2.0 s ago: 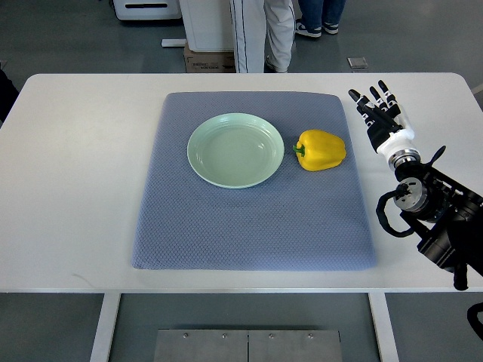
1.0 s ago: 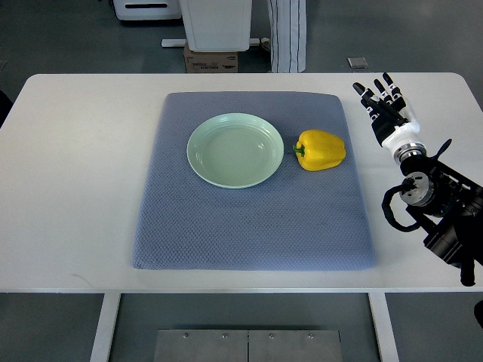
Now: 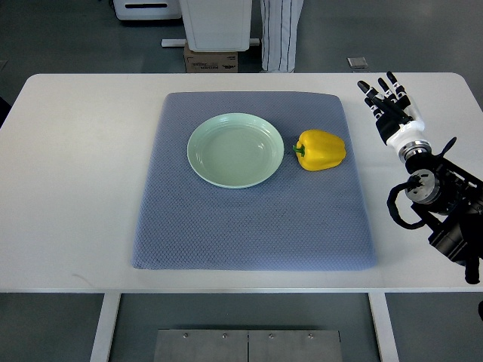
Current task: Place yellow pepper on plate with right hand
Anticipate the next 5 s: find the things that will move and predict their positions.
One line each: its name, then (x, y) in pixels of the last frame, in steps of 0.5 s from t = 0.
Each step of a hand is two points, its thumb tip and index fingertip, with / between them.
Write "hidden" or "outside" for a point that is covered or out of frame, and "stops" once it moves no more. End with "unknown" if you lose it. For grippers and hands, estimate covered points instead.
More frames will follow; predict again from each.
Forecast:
black and white robot hand: (366, 97)/(358, 81) (375, 93)/(367, 78) (384, 89)/(376, 75) (387, 89)/(380, 70) (363, 98)/(369, 56) (338, 128)/(342, 65) (327, 144)/(320, 78) (319, 164)/(305, 100) (320, 170)/(303, 116) (319, 166)/(302, 126) (315, 164)/(301, 127)

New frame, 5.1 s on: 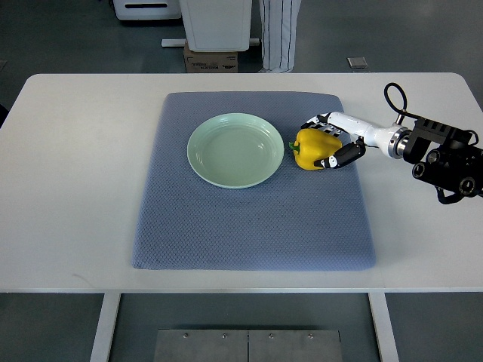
yellow bell pepper: (316, 149) (315, 139) (311, 114) (271, 119) (250, 134) (243, 148) (239, 152) (239, 153) (238, 157) stops
black and white robot hand: (314, 164)/(301, 127) (312, 155)/(300, 117) (308, 130)/(295, 91) (269, 135)/(254, 96) (247, 150)/(233, 110) (240, 163)/(226, 124) (237, 168)/(222, 130) (238, 167)/(223, 123) (245, 153)/(235, 91) (263, 105)/(278, 43) (297, 71)/(325, 22)

